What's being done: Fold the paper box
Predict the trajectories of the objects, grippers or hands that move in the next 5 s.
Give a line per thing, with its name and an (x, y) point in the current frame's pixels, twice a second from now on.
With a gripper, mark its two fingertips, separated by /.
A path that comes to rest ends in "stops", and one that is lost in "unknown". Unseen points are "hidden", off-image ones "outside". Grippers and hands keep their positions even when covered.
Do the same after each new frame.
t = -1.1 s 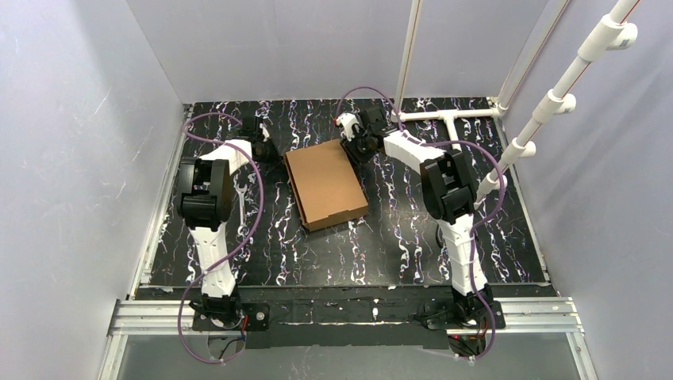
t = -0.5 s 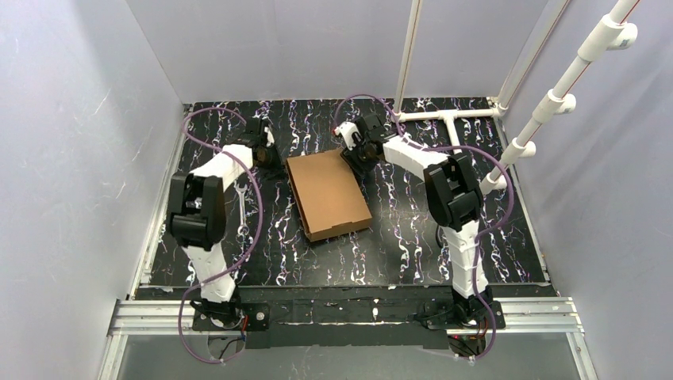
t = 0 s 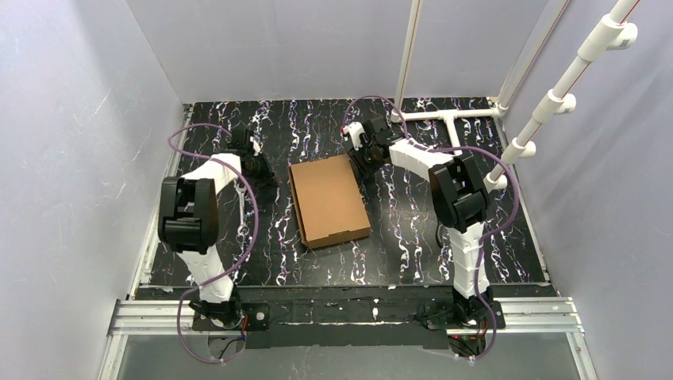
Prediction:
brown cardboard box: (329, 200) (333, 201) (336, 201) (338, 202) (340, 199) (343, 197) (345, 196) (350, 194) stops
robot's left gripper: (277, 186)/(279, 185) (296, 170)/(297, 169) (282, 169)/(285, 168) (295, 242)/(296, 242) (318, 243)/(319, 243) (314, 235)/(315, 234) (324, 242)/(326, 241) (331, 239)/(333, 238) (326, 252)/(327, 251) (342, 239)/(343, 238) (302, 223)/(307, 221)
robot's right gripper: (362, 173)/(368, 168) (359, 168)/(360, 166) (370, 169)/(378, 161) (388, 213)/(396, 207) (378, 216)/(380, 214) (388, 207)/(393, 204) (389, 210)/(392, 208) (394, 207)/(399, 205) (394, 208)/(398, 205) (401, 204)/(405, 202) (396, 195)/(403, 190)

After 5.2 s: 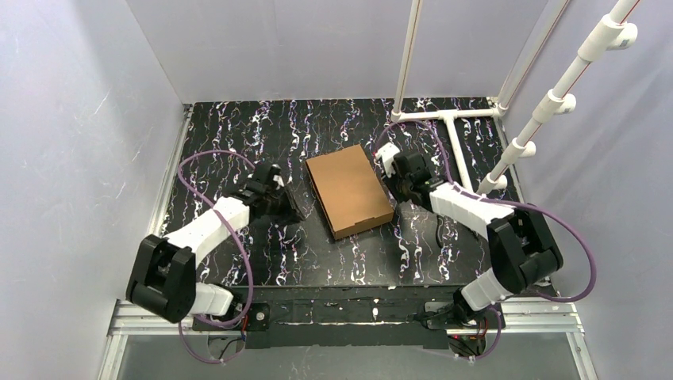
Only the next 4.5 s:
brown cardboard box: (349, 191) (350, 192) (350, 193) (350, 194) (350, 194) (350, 192) (351, 185) (351, 178) (333, 182) (327, 197)
robot's left gripper: (300, 221)/(305, 219) (308, 178)/(309, 177) (297, 188)/(304, 184) (303, 218)/(320, 204) (316, 216)/(333, 202) (311, 206)/(314, 203) (314, 212)/(315, 212) (332, 202)/(333, 201) (318, 200)/(319, 199) (263, 194)/(276, 187)
robot's right gripper: (396, 192)/(403, 187) (380, 166)/(382, 163) (378, 168)/(387, 159) (380, 185)/(397, 174) (367, 191)/(382, 187) (366, 193)/(380, 190) (365, 192)/(377, 189) (367, 166)/(378, 161) (299, 207)/(306, 191) (329, 207)/(330, 179)

